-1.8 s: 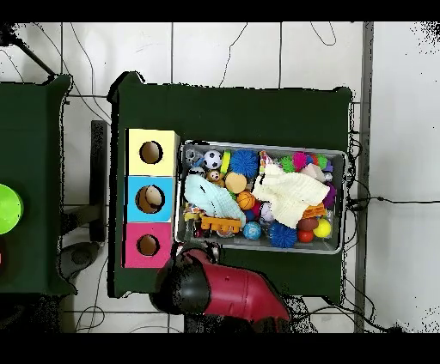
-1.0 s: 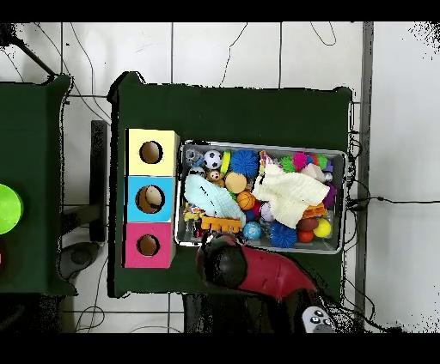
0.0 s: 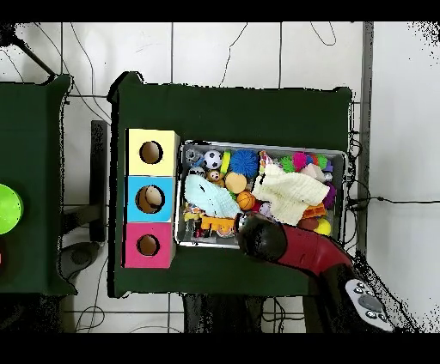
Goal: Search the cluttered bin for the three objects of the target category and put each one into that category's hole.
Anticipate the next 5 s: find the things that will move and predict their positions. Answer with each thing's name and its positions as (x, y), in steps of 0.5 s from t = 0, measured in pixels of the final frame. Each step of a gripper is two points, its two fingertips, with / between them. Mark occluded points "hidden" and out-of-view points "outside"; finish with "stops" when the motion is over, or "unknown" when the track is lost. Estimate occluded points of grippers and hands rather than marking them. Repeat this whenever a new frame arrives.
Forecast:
gripper: (246, 219)/(259, 220) (246, 213)/(259, 215) (244, 206)/(258, 207) (239, 199)/(252, 200) (221, 192)/(234, 191) (209, 185)/(222, 184) (210, 179)/(223, 178) (211, 177)/(224, 175) (210, 175)/(223, 174) (211, 172)/(225, 171) (205, 172)/(219, 171)

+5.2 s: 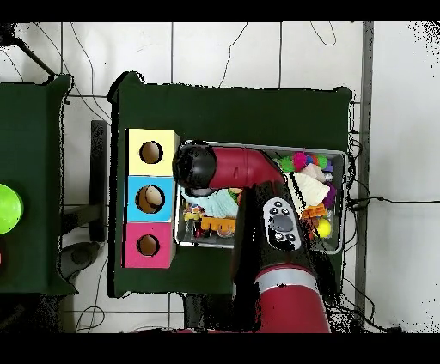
light blue cloth: (212, 197) (212, 197) (212, 197) (212, 197) (213, 198) (216, 198) (225, 198) (245, 197) (262, 197) (266, 196) (262, 195)
gripper: (200, 174)/(213, 173) (188, 181)/(201, 179) (195, 177)/(208, 174) (208, 181)/(220, 178) (214, 185)/(226, 183) (222, 184)/(222, 184) (227, 186)/(227, 186) (254, 190)/(254, 190) (292, 192)/(292, 192) (291, 187)/(291, 187) (280, 180)/(292, 182)

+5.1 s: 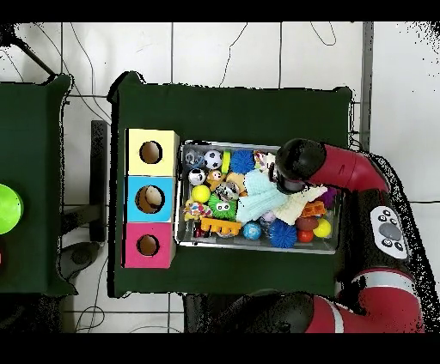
gripper: (279, 179)/(291, 181) (276, 167)/(290, 168) (260, 154)/(274, 154) (242, 153)/(256, 152) (232, 166)/(245, 165) (225, 174)/(237, 174) (218, 179)/(231, 178) (210, 183)/(222, 182) (206, 182)/(218, 180) stops

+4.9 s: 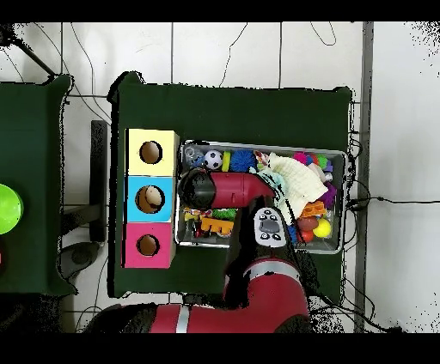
gripper: (207, 181)/(219, 180) (212, 182)/(225, 181) (216, 182)/(228, 182) (212, 179)/(225, 179) (214, 179)/(226, 178) (215, 181)/(222, 181) (220, 180)/(220, 180) (223, 177)/(223, 177) (224, 177)/(224, 177) (214, 183)/(214, 183) (193, 211)/(193, 211)

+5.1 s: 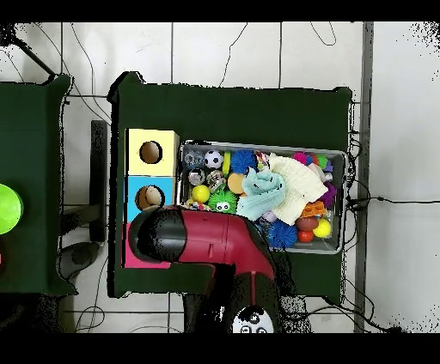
gripper: (190, 217)/(190, 217) (172, 243)/(172, 243) (151, 252)/(151, 252) (152, 249)/(152, 249) (171, 237)/(173, 237) (175, 226)/(190, 226) (191, 212)/(205, 212) (201, 209)/(216, 210) (207, 208)/(220, 209) (198, 203)/(212, 204) (196, 202)/(209, 203)

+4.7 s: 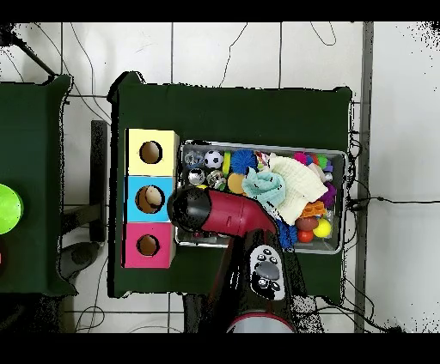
gripper: (197, 202)/(210, 203) (196, 204)/(209, 205) (195, 209)/(208, 210) (189, 211)/(202, 212) (187, 213)/(200, 214) (186, 213)/(199, 214) (186, 213)/(199, 213) (192, 217)/(204, 218) (193, 218)/(205, 219) (197, 219)/(201, 219) (199, 221)/(200, 221)

